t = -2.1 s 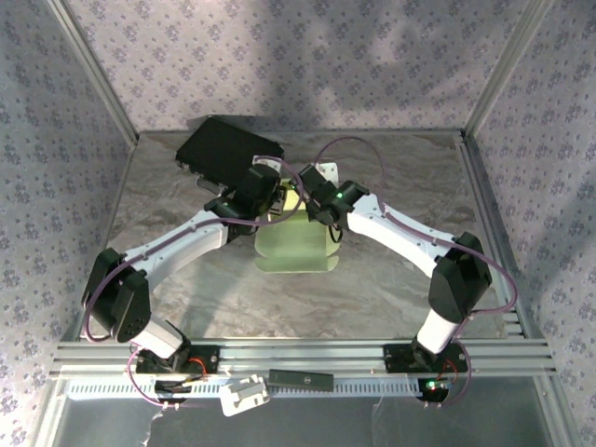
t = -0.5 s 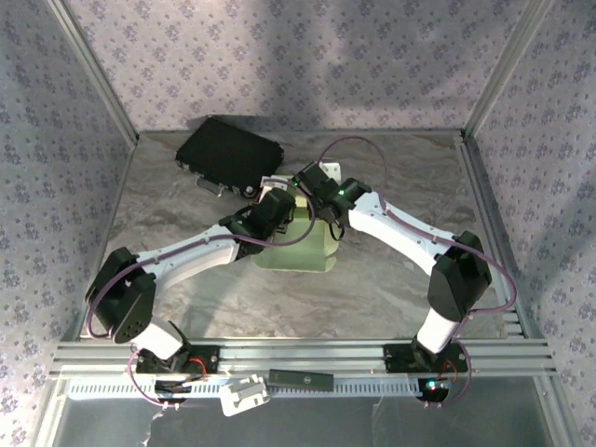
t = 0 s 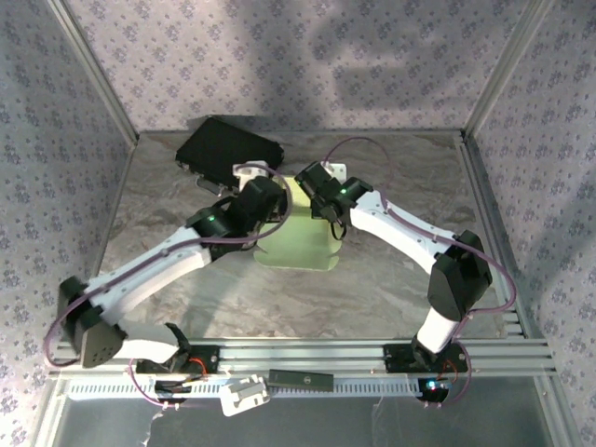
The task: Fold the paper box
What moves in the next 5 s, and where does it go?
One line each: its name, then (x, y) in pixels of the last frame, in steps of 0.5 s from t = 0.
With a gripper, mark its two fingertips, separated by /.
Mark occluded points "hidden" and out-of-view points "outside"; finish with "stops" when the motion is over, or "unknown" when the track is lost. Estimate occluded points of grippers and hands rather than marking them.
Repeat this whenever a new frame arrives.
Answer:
light green paper box: (298, 227) (310, 222) (311, 222) (302, 221) (298, 234) (303, 258) (308, 245) (307, 240) stops
robot's left gripper: (251, 195)/(280, 194) (257, 246)/(278, 236) (286, 252)/(297, 246) (290, 233)/(290, 233) (292, 224)/(292, 224) (292, 225)/(292, 225) (294, 190)/(307, 224) (233, 223)/(259, 231) (250, 225)/(271, 230) (261, 223)/(273, 226) (271, 223)/(275, 224)
robot's right gripper: (331, 204)/(333, 204) (351, 222)/(352, 222) (349, 234)/(350, 236) (342, 226)/(363, 248) (365, 201)/(388, 213) (357, 220)/(380, 226) (348, 225)/(371, 227) (333, 217)/(356, 215) (332, 216)/(350, 211) (332, 215)/(341, 212) (332, 217)/(333, 217)

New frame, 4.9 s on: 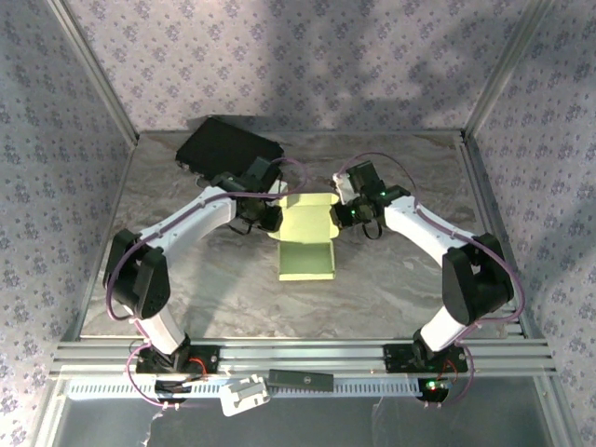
light green paper box: (306, 236) (306, 236) (306, 237) (306, 237) (305, 233) (303, 212) (301, 208) (299, 214) (300, 220) (308, 231) (316, 240)
robot's left gripper: (269, 223)/(275, 225) (266, 217)/(276, 220) (251, 218)/(271, 221) (268, 222)/(276, 224) (274, 218)/(274, 218) (277, 194)/(277, 194) (276, 192)/(276, 192) (273, 201)/(273, 201) (276, 214)/(276, 214) (284, 223)/(284, 223) (289, 229)/(289, 229)
robot's right gripper: (333, 217)/(336, 217) (327, 216)/(327, 216) (330, 213)/(330, 213) (330, 213)/(330, 213) (330, 212)/(330, 212) (330, 199)/(330, 199) (326, 196)/(326, 196) (322, 204)/(322, 204) (324, 212)/(324, 212) (321, 227)/(335, 225) (321, 247)/(339, 245)

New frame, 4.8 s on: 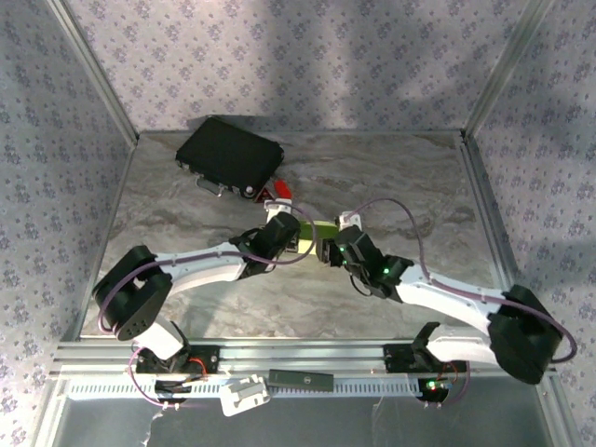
light green paper box: (313, 237) (321, 245) (320, 249) (318, 253) (317, 257) (317, 257) (318, 257) (323, 261) (326, 264) stops
robot's left gripper: (288, 227)/(288, 227) (292, 233)/(293, 233) (281, 252)/(301, 255) (269, 263)/(293, 265) (263, 219)/(282, 215) (277, 231)/(291, 229) (278, 243)/(290, 242) (284, 251)/(295, 251) (284, 260)/(295, 260) (291, 249)/(308, 249) (293, 256)/(305, 256)
robot's right gripper: (320, 242)/(338, 240) (334, 246)/(351, 247) (342, 243)/(359, 248) (348, 242)/(363, 249) (352, 237)/(363, 247) (345, 239)/(353, 249) (347, 249)/(353, 256) (348, 255)/(354, 260) (353, 260)/(358, 264) (351, 257)/(366, 265) (347, 265)/(358, 271)

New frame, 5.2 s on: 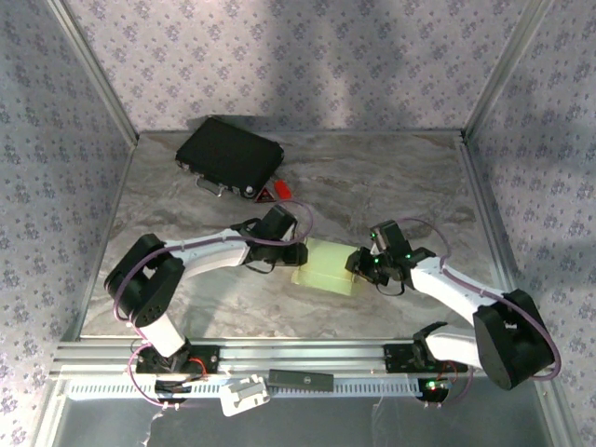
light green paper box: (327, 266) (326, 264) (320, 262) (322, 259) (332, 245) (338, 238) (341, 240) (339, 242) (324, 248) (304, 258) (304, 258)
robot's left gripper: (292, 258)/(303, 258) (293, 256)/(302, 256) (291, 255)/(298, 255) (289, 255)/(297, 254) (271, 233)/(294, 237) (299, 243)/(313, 270) (318, 229)/(330, 253) (323, 237)/(329, 253) (314, 239)/(318, 253) (291, 249)/(297, 264) (287, 244)/(297, 265)
robot's right gripper: (348, 267)/(357, 272) (349, 263)/(361, 270) (340, 258)/(355, 266) (332, 257)/(341, 266) (340, 237)/(346, 250) (353, 232)/(357, 245) (356, 235)/(360, 247) (358, 234)/(363, 250) (369, 222)/(377, 237) (348, 237)/(363, 239) (341, 238)/(356, 237)

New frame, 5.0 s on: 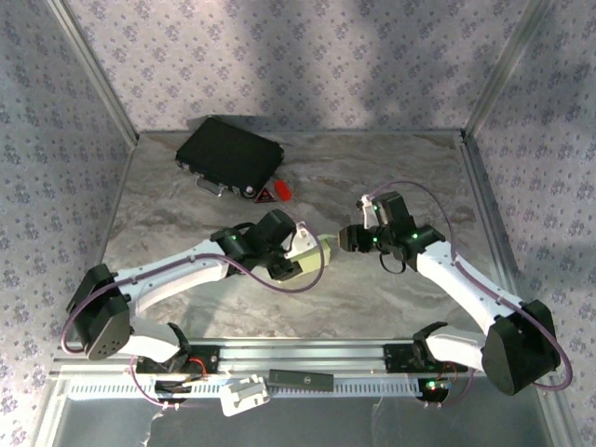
robot's left gripper: (287, 244)/(297, 265) (271, 243)/(285, 260) (259, 253)/(275, 265) (262, 257)/(271, 264) (268, 257)/(270, 258) (271, 254)/(271, 254) (272, 252)/(272, 252) (272, 251)/(272, 251) (272, 245)/(272, 245) (274, 238)/(274, 238) (275, 237)/(275, 237)
robot's right gripper: (341, 238)/(356, 237) (334, 239)/(349, 234) (327, 240)/(341, 233) (326, 238)/(338, 231) (326, 234)/(333, 230) (328, 232)/(330, 231) stops

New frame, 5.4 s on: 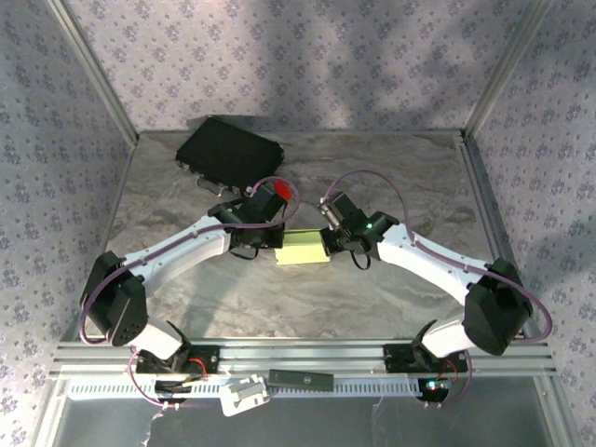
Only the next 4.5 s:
robot's right gripper: (331, 237)/(332, 237) (330, 230)/(330, 230) (332, 232)/(332, 232) (333, 233)/(333, 233) (334, 237)/(334, 237) (333, 236)/(334, 236) (333, 237)/(333, 237) (332, 237)/(332, 237) (329, 243)/(333, 242) (329, 243)/(349, 247)

